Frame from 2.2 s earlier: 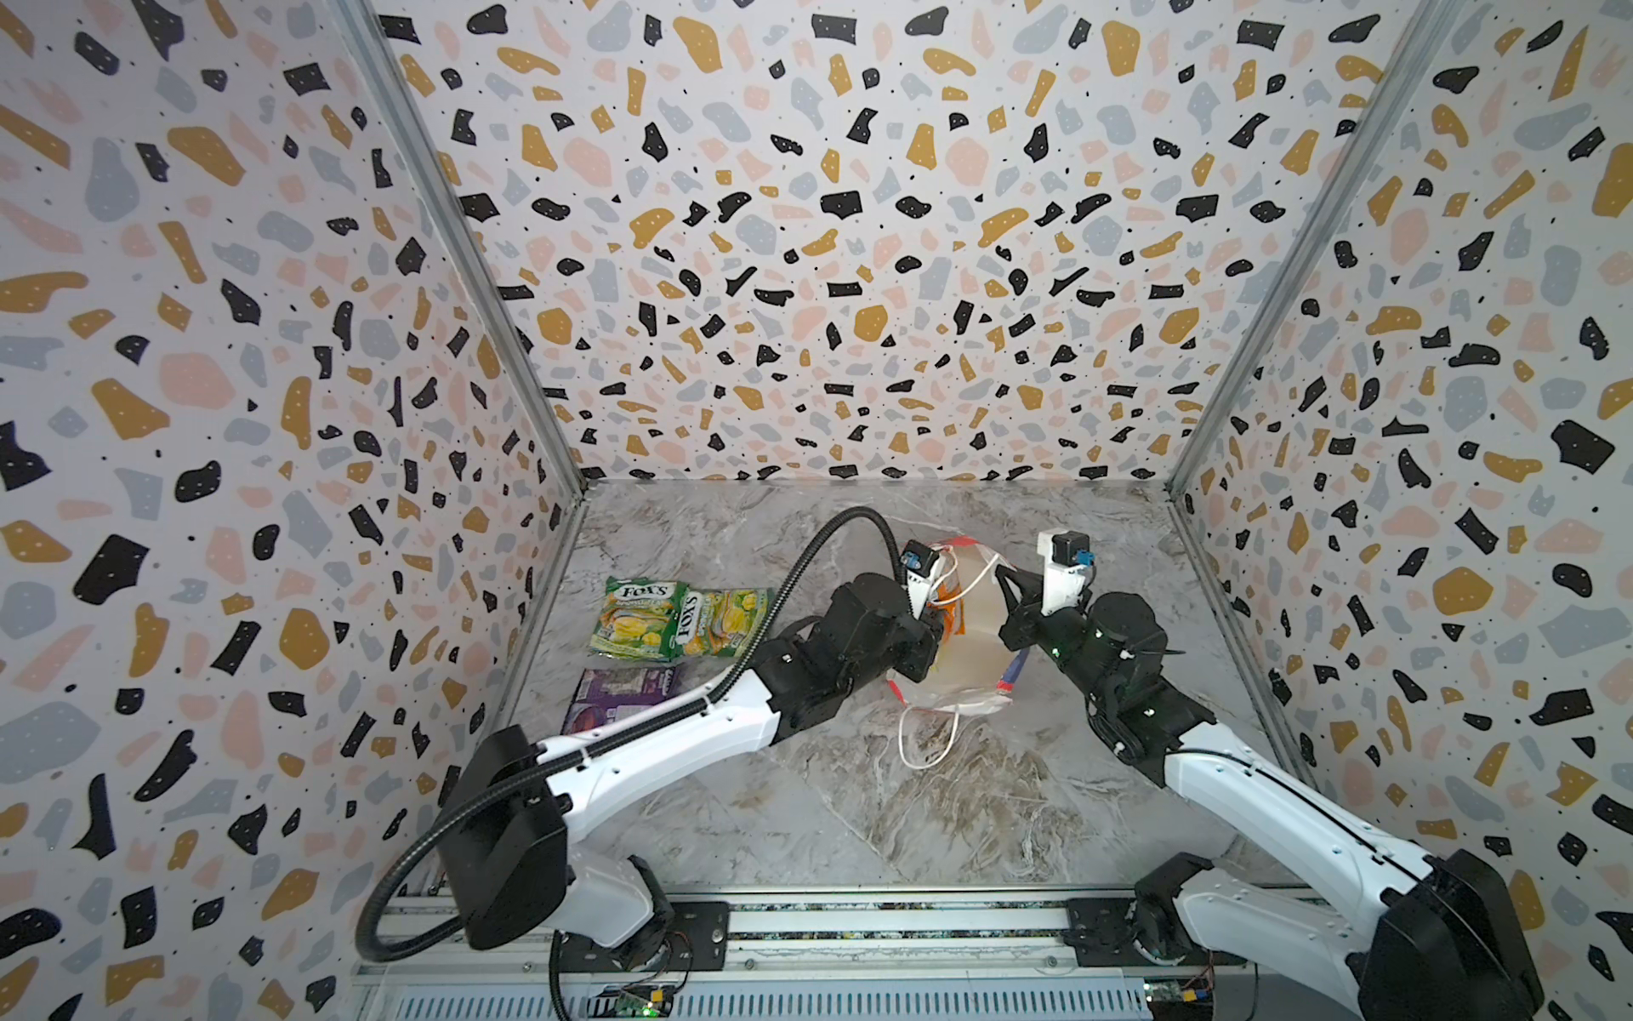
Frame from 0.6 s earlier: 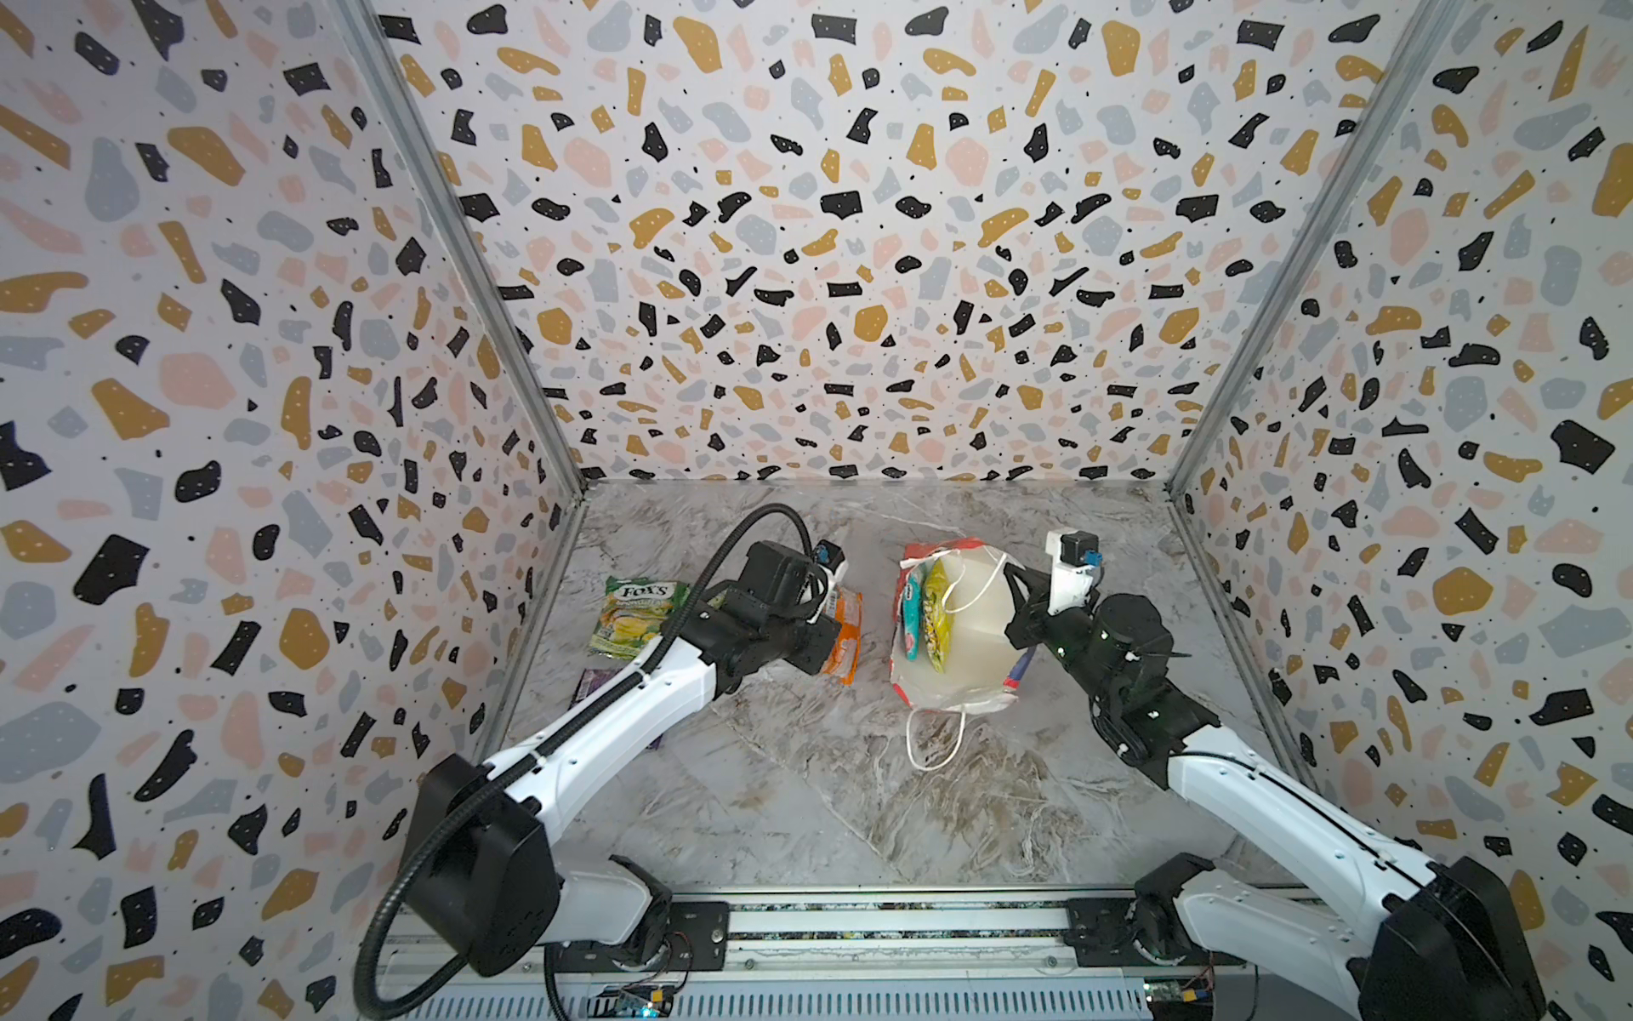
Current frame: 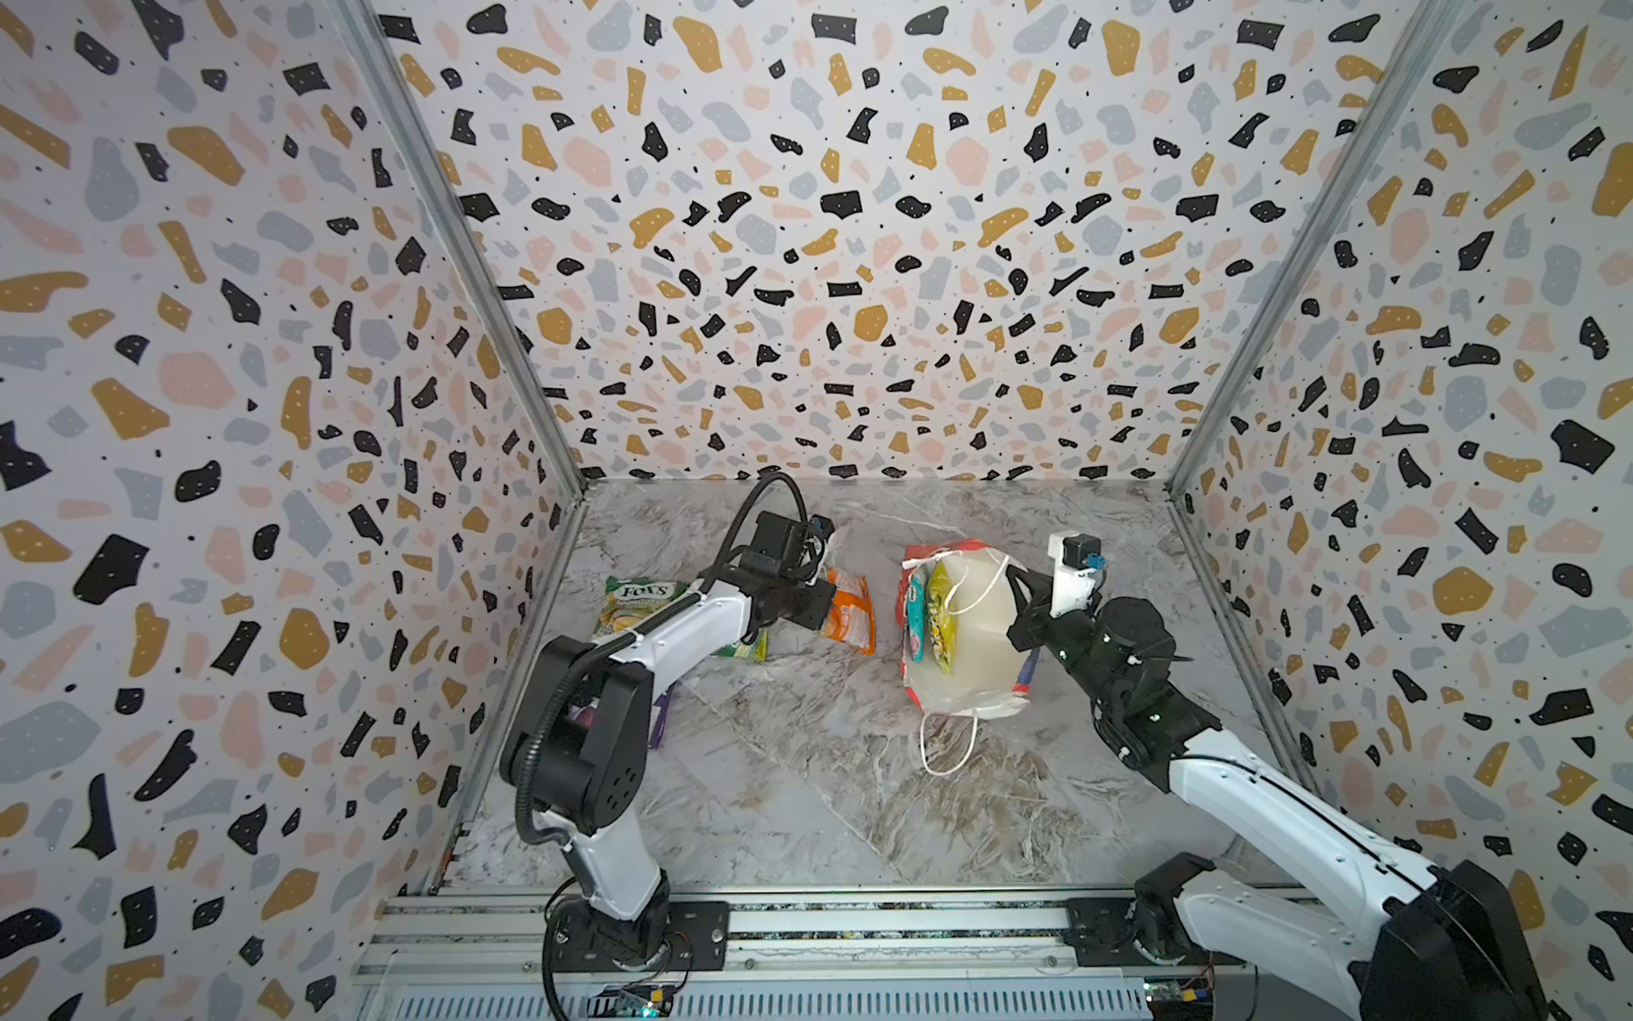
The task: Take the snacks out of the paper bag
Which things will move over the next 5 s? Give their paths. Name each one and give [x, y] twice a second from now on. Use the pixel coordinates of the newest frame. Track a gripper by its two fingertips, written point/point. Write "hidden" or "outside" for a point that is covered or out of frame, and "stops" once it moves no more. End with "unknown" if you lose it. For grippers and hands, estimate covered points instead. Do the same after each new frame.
robot's left gripper: [822, 599]/[823, 599] [792, 602]/[800, 606] [783, 544]/[813, 551] [871, 574]/[883, 577] [864, 605]/[875, 607] [859, 598]/[871, 600] [858, 557]/[880, 560] [936, 640]/[957, 651] [972, 652]/[996, 668] [942, 619]/[975, 639] [928, 611]/[965, 630]

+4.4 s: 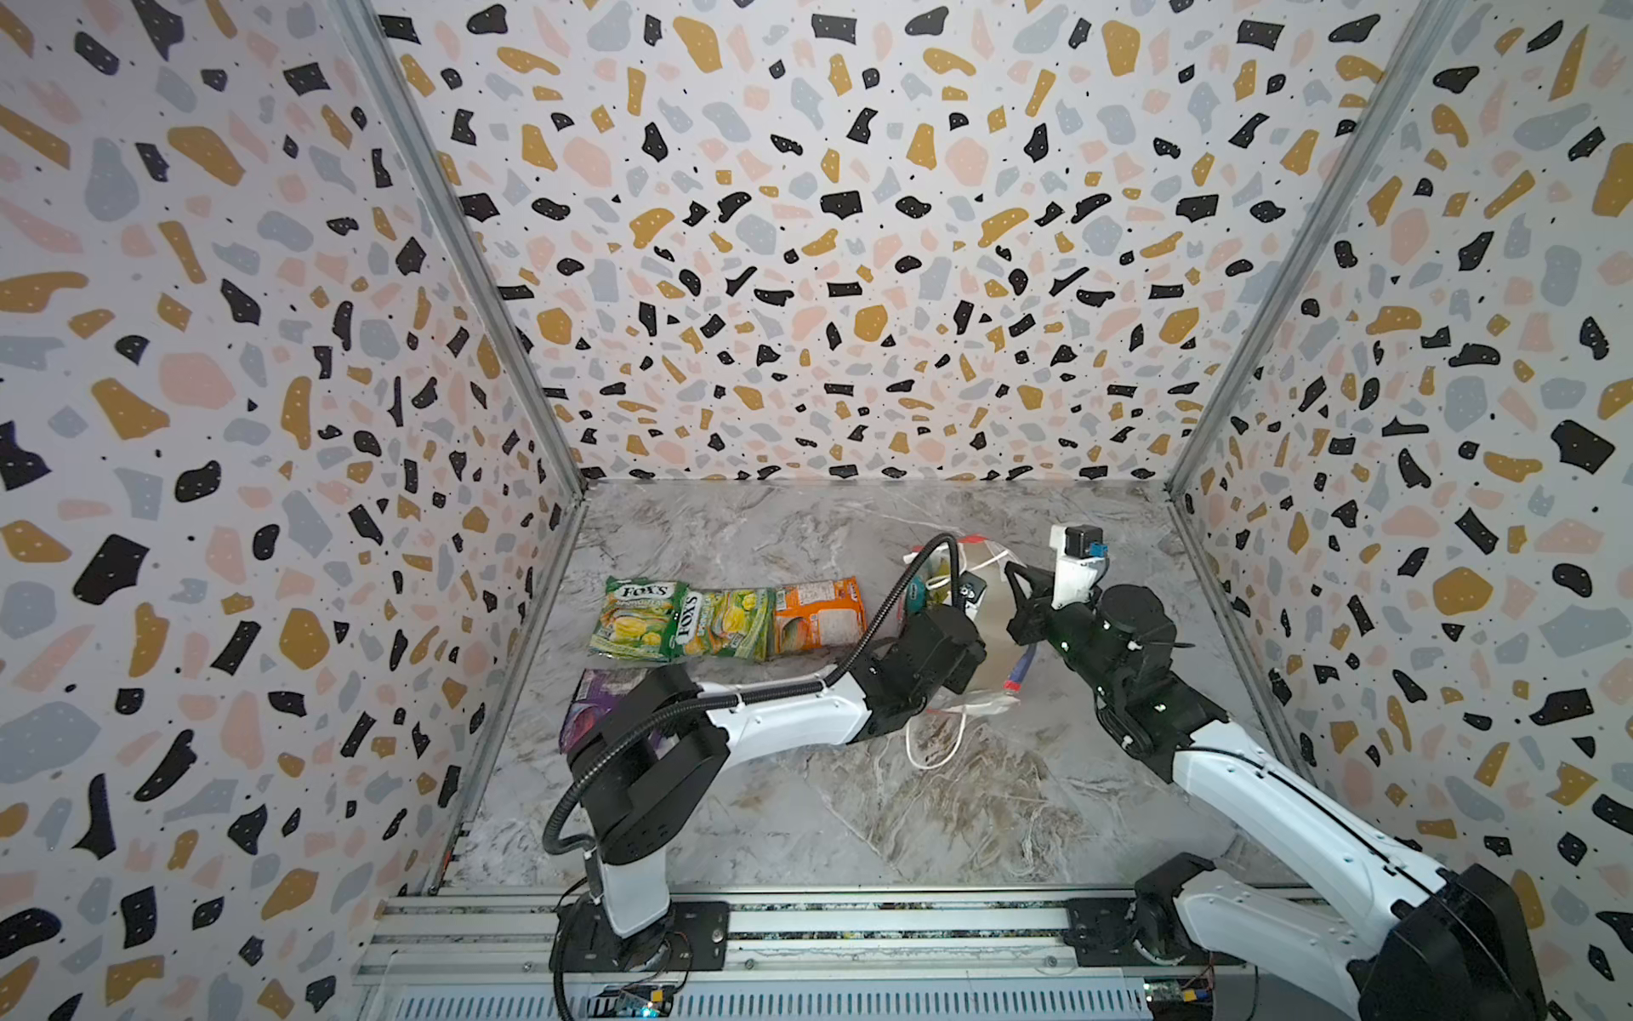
yellow snack packet: [942, 610] hidden hidden hidden hidden hidden [942, 590] [919, 587] [839, 574] [763, 619] [714, 696]
robot's left gripper: [948, 620]/[979, 638] [930, 612]/[966, 631] [916, 611]/[957, 629] [929, 608]/[968, 626] [943, 621]/[953, 626] [955, 604]/[956, 604] [945, 595]/[946, 595] [903, 597]/[904, 598] [808, 582]/[809, 583] [744, 626]/[745, 626] [730, 663]/[731, 664]

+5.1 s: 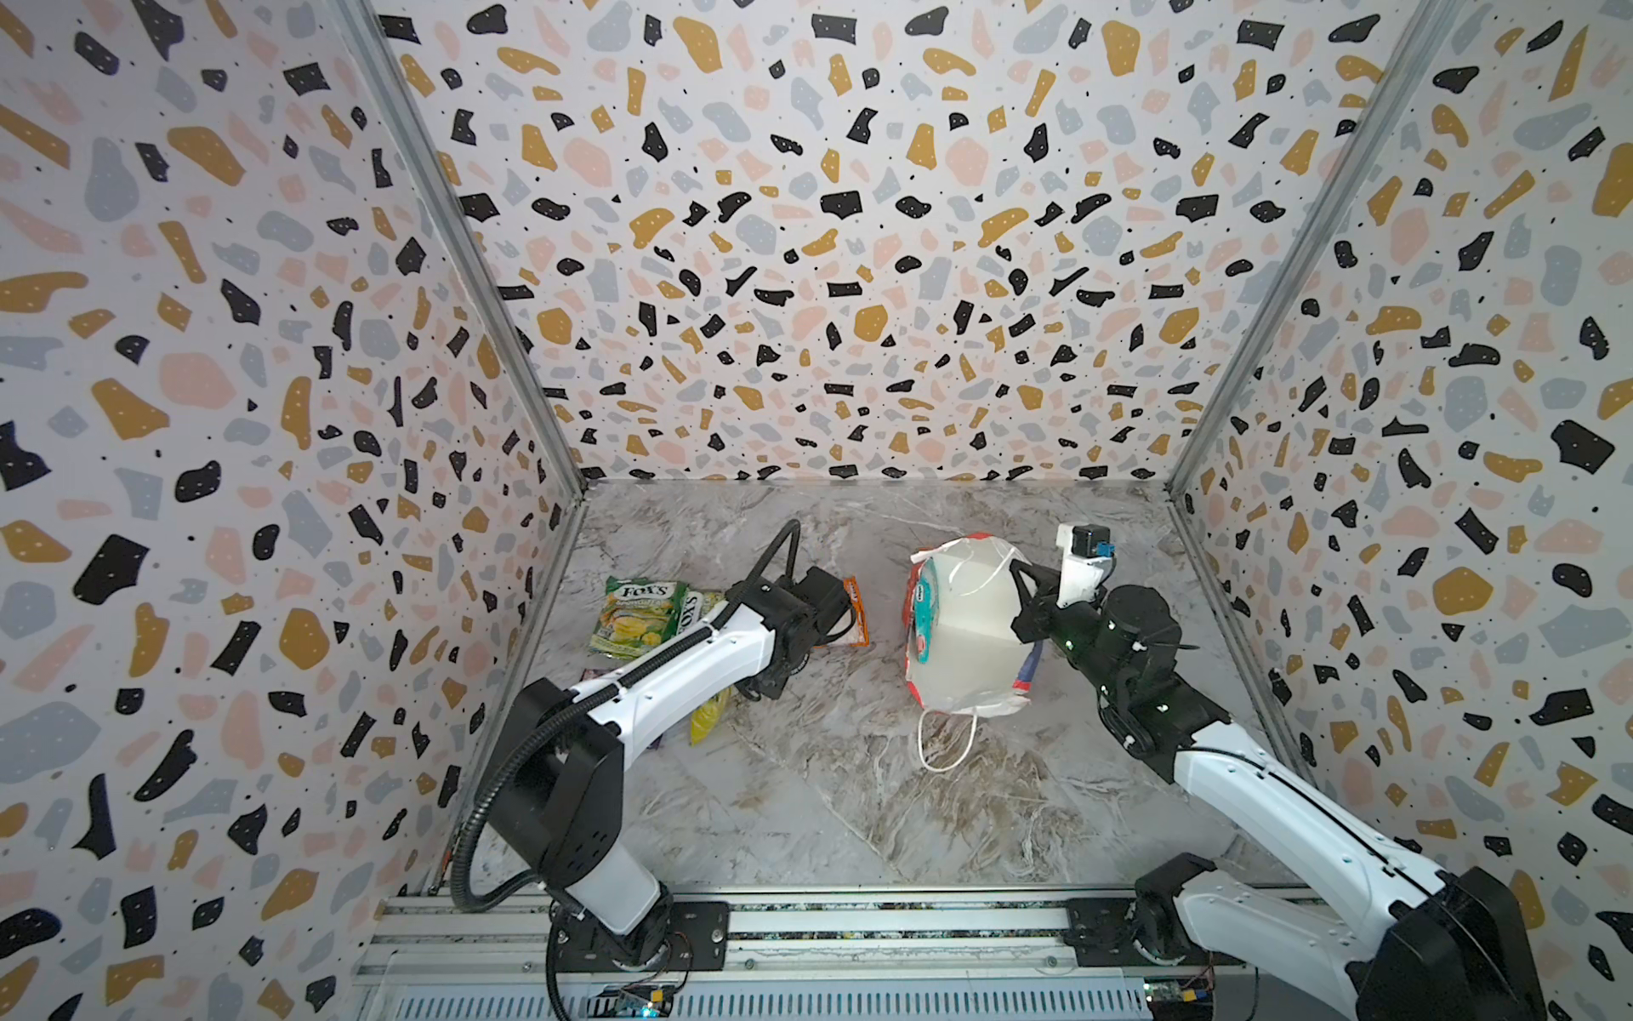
robot's left gripper: [730, 666]/[731, 666] [728, 672]/[733, 674] [744, 668]/[761, 676] [779, 663]/[785, 665] [797, 705]/[798, 705] [782, 704]/[784, 704] [764, 689]/[774, 691] [880, 599]/[895, 605] [978, 672]/[988, 681] [963, 658]/[977, 669] [914, 631]/[948, 647]

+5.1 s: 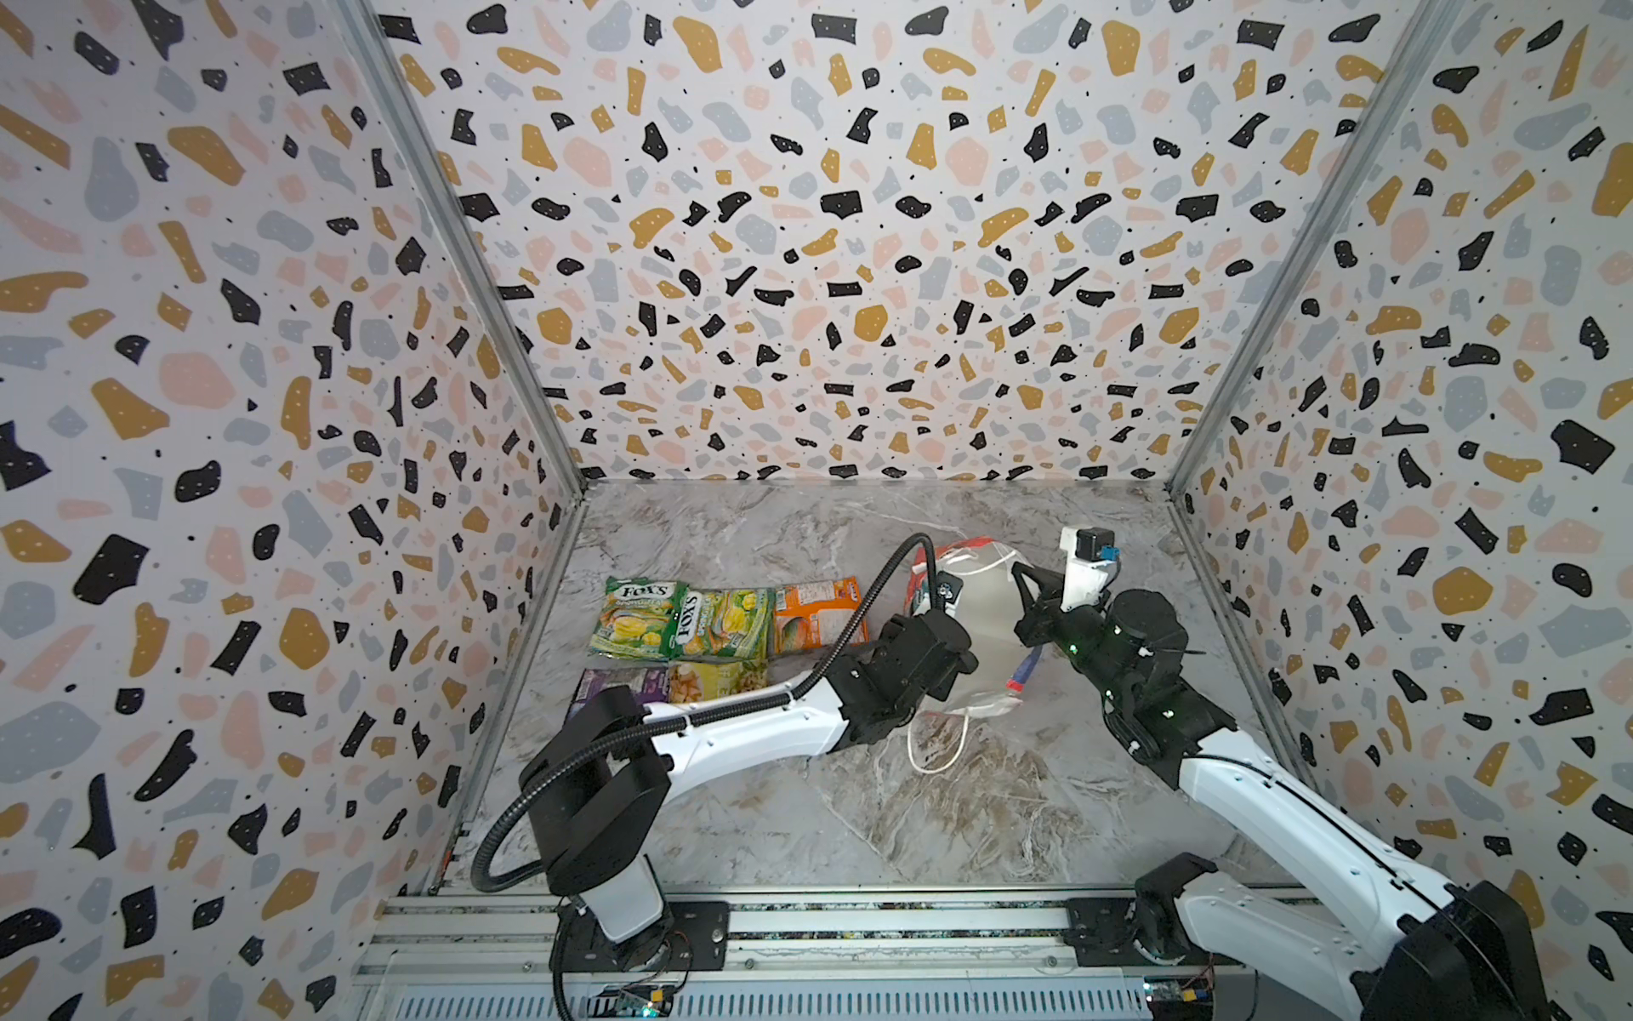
red paper bag: [972, 625] [970, 625] [969, 623] [964, 623] [962, 621] [963, 619] [965, 618] [969, 613] [966, 593] [952, 565] [952, 555]
teal Fox's candy packet: [924, 615] hidden hidden hidden [924, 602] hidden hidden [956, 572] [950, 570] [929, 547] [904, 512]
robot's left gripper: [918, 624]/[952, 640] [910, 628]/[944, 641] [919, 625]/[954, 637] [924, 616]/[961, 628] [915, 618]/[956, 628] [947, 619]/[968, 626] [957, 623]/[958, 623] [961, 606]/[962, 606] [933, 612]/[934, 613] [908, 589]/[909, 590] [891, 550]/[892, 551]
robot's right gripper: [1015, 566]/[1015, 566] [1012, 572]/[1013, 572] [1008, 574]/[1008, 574] [1006, 575]/[1006, 575] [1006, 574]/[1006, 574] [1002, 575]/[1003, 575] [1011, 571]/[1011, 571] [1014, 568]/[1015, 568] [1011, 539]/[1012, 539] [1021, 515]/[1021, 515] [1012, 517]/[1012, 517]

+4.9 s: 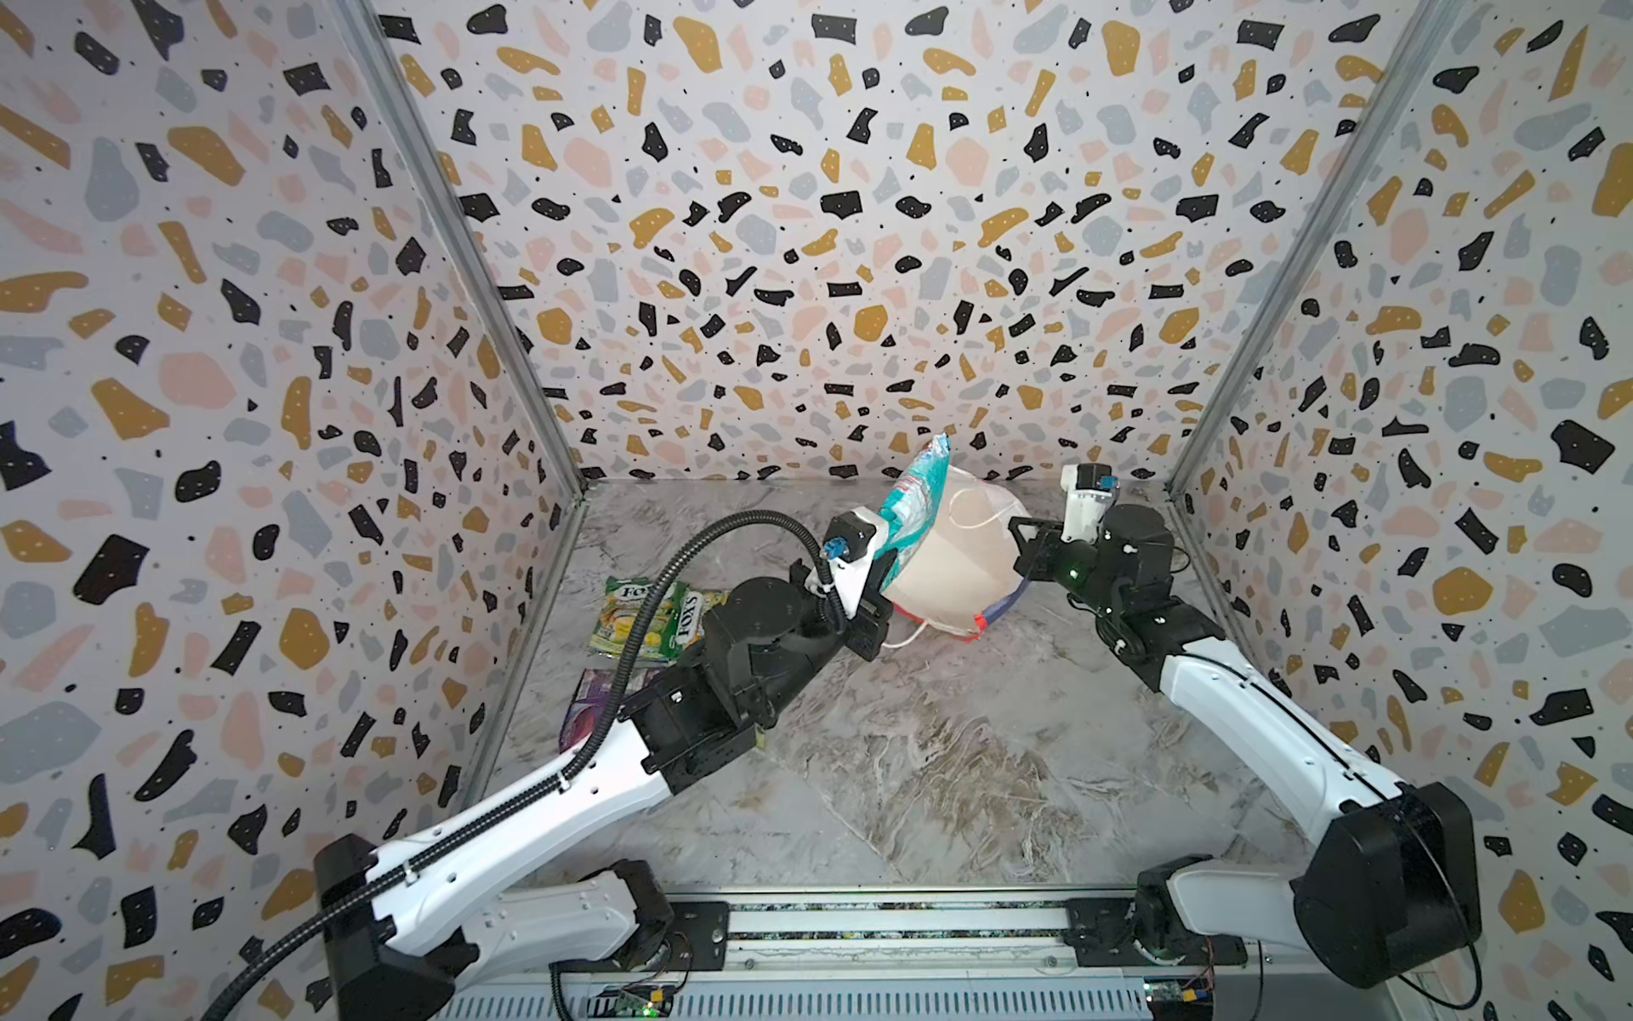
teal Fox's candy packet: [914, 505] [840, 554] [839, 660] [836, 690] [831, 693] stops
robot's left gripper: [894, 551]/[895, 552] [819, 600]/[820, 601] [807, 674]/[808, 675] [815, 691]/[815, 692] [806, 692]/[807, 693] [798, 687]/[808, 710] [796, 691]/[810, 733] [789, 681]/[804, 727] [790, 658]/[816, 709] [759, 581]/[831, 611] [682, 613]/[758, 606]
robot's right gripper: [1009, 522]/[1010, 522] [1026, 521]/[1027, 521] [1037, 525]/[1038, 525] [1043, 522]/[1043, 522] [1041, 521]/[1041, 521] [1039, 524]/[1040, 524] [1038, 531]/[1038, 531] [1035, 528]/[1037, 536] [1023, 521]/[1031, 544] [1031, 501]/[1052, 531] [1080, 549]/[1121, 560]

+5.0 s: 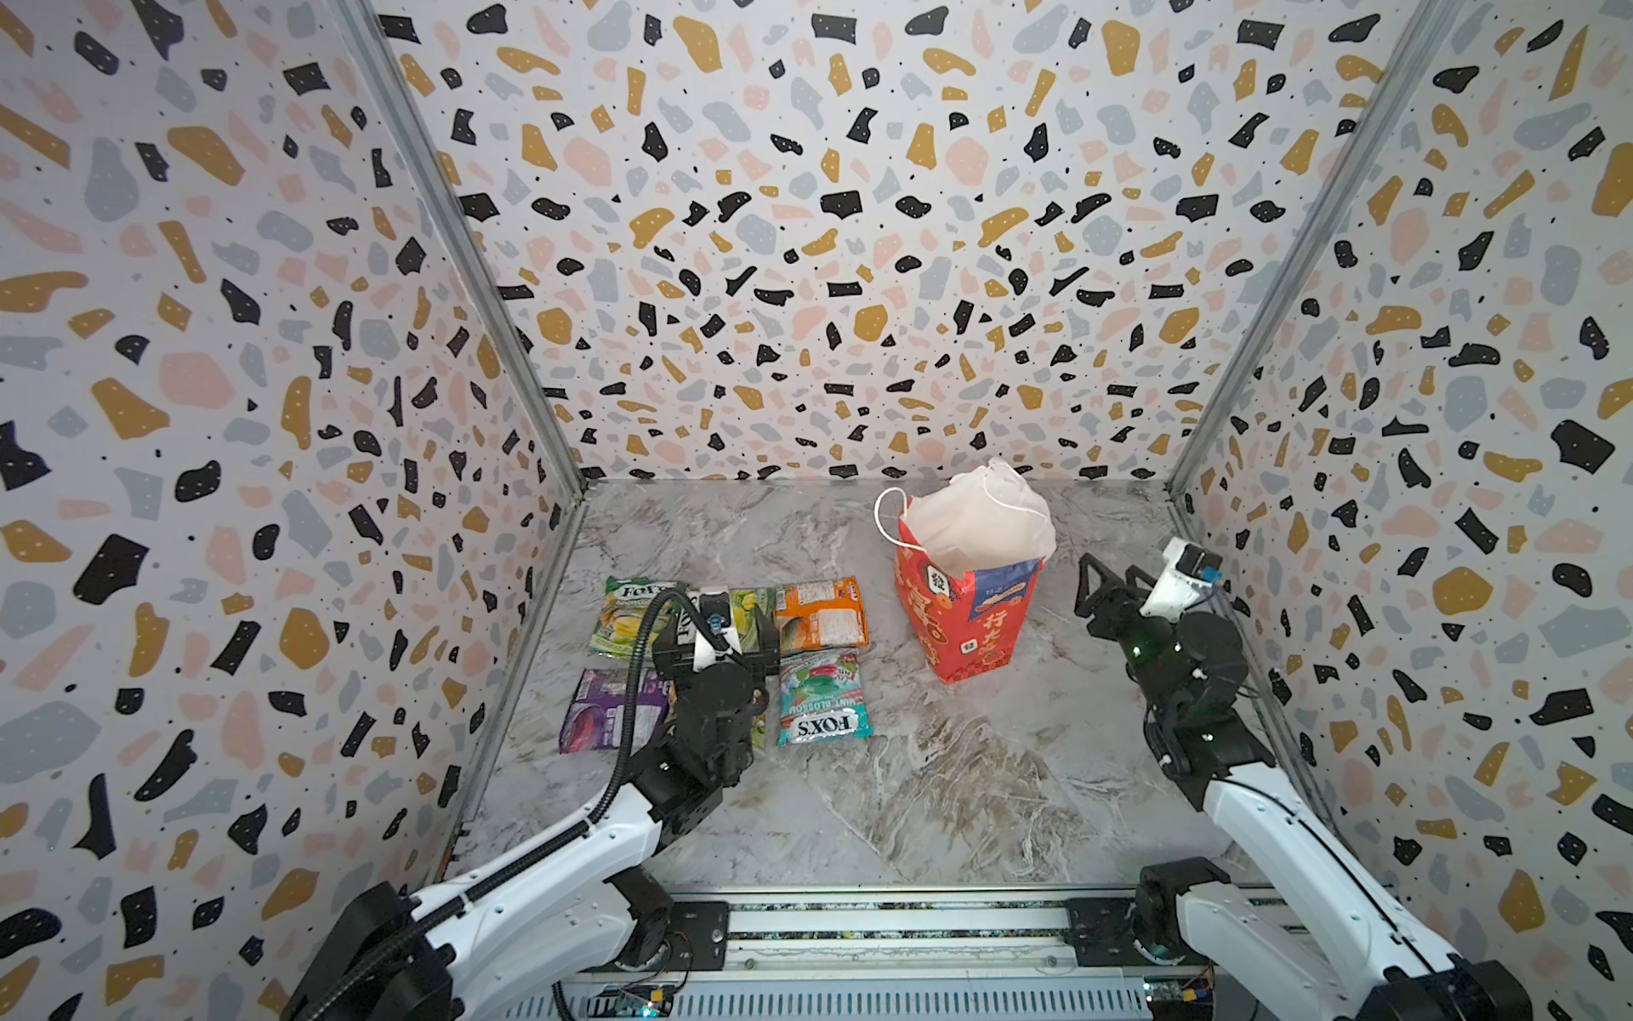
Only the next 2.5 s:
robot's left gripper: [676, 614]/[752, 606] [577, 690]/[647, 654] [579, 691]/[647, 658] [603, 667]/[671, 643] [607, 650]/[676, 630] [608, 652]/[676, 632]
robot's right gripper: [1083, 558]/[1125, 569] [1095, 620]/[1158, 631] [1078, 627]/[1148, 633] [1087, 631]/[1155, 640] [1073, 631]/[1139, 633] [1075, 622]/[1141, 626]

